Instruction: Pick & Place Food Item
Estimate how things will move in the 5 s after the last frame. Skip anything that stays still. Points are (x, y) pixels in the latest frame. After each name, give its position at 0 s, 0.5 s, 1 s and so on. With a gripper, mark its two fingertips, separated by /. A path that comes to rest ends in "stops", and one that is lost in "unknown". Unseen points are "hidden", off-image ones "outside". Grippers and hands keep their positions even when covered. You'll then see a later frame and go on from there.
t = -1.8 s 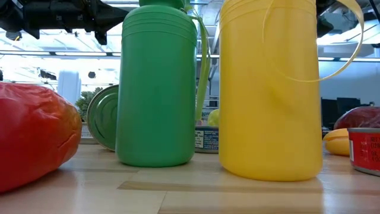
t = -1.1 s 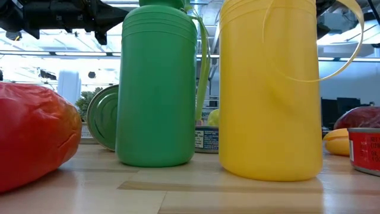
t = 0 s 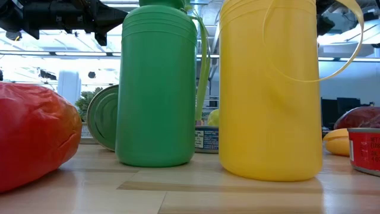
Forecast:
robot's right gripper: (273, 103)/(272, 111) (262, 56)/(262, 67) (262, 48)/(264, 57) (263, 64)/(270, 67) (272, 70)/(281, 72) (273, 96)/(283, 94) (275, 111)/(285, 109) (274, 111)/(288, 106) (266, 88)/(280, 87) (252, 58)/(262, 65) (249, 37)/(255, 50)

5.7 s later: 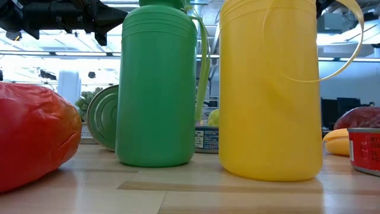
robot's right gripper: (251, 32)/(254, 46) (250, 31)/(254, 45) (250, 31)/(254, 45) (263, 33)/(261, 50) (273, 25)/(263, 43) (284, 59)/(267, 74) (291, 100)/(270, 110) (302, 124)/(278, 131) (296, 120)/(272, 128) (295, 119)/(272, 128) (299, 133)/(276, 139)

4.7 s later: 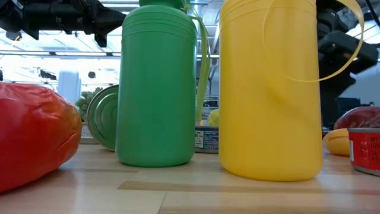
robot's right gripper: (294, 123)/(271, 131) (298, 132)/(274, 138) (293, 133)/(278, 137) (306, 118)/(290, 123) (289, 62)/(280, 68) (274, 58)/(275, 60) (267, 80)/(272, 78) (268, 104)/(274, 100) (264, 110)/(270, 106) (264, 110)/(271, 105) (257, 86)/(263, 84)

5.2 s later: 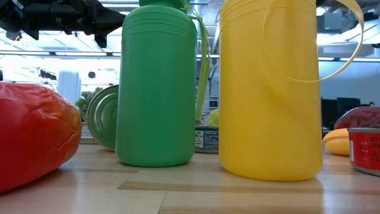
robot's left gripper: (129, 19)/(129, 19) (129, 19)/(129, 19) (129, 19)/(129, 19) (129, 19)/(129, 19) (129, 19)/(129, 19) (129, 23)/(129, 22) (129, 21)/(129, 21) (130, 22)/(130, 22) (140, 22)/(140, 22) (147, 32)/(147, 32) (150, 40)/(150, 40)
robot's right gripper: (255, 74)/(258, 73) (250, 48)/(252, 49) (255, 42)/(256, 44) (261, 58)/(261, 59) (251, 63)/(251, 63) (254, 37)/(254, 37) (269, 35)/(269, 35) (270, 41)/(270, 42) (276, 27)/(277, 28) stops

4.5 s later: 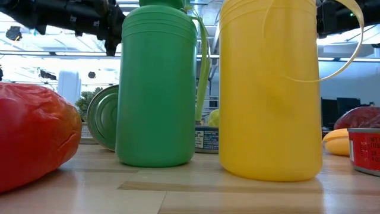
robot's left gripper: (147, 32)/(147, 32) (152, 40)/(152, 40) (149, 55)/(149, 55) (119, 53)/(119, 53) (112, 53)/(112, 50) (112, 60)/(112, 42) (113, 64)/(112, 38) (121, 79)/(120, 51) (121, 106)/(118, 86) (113, 124)/(107, 109) (112, 122)/(108, 112)

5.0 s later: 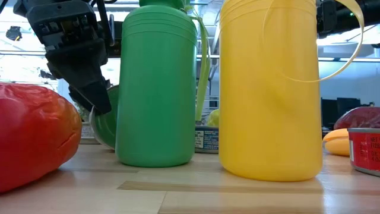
metal food can: (119, 118) (123, 118) (128, 73) (140, 39) hidden hidden (183, 58) (195, 66) (195, 91) (194, 104) (194, 113)
robot's left gripper: (112, 122)/(108, 112) (112, 121)/(109, 112) (118, 81)/(116, 65) (130, 45)/(132, 29) (150, 42)/(155, 29) (158, 36)/(164, 25) (181, 56)/(187, 45) (196, 70)/(202, 60) (194, 90)/(201, 82) (192, 94)/(199, 87) (190, 104)/(198, 97)

